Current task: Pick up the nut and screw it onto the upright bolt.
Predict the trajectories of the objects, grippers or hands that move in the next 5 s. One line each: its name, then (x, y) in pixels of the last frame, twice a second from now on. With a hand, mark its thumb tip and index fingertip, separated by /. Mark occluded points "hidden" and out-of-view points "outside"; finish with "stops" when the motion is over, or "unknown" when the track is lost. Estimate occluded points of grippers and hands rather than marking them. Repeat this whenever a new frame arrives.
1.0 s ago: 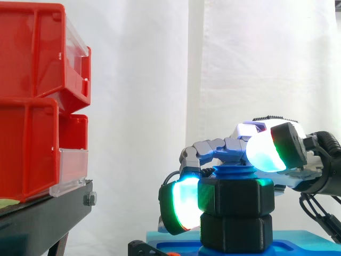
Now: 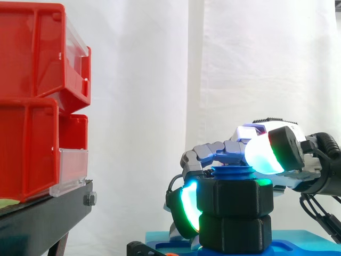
robot hand with glowing fingertips: (252, 157)/(198, 221) (254, 160)/(197, 223) (258, 166)/(196, 225) (261, 171)/(194, 228) (266, 174)/(191, 232) (282, 195)/(190, 236) (285, 182)/(193, 226) (285, 169)/(194, 219) (291, 133)/(203, 183) (288, 79)/(205, 126) (301, 84)/(228, 137)

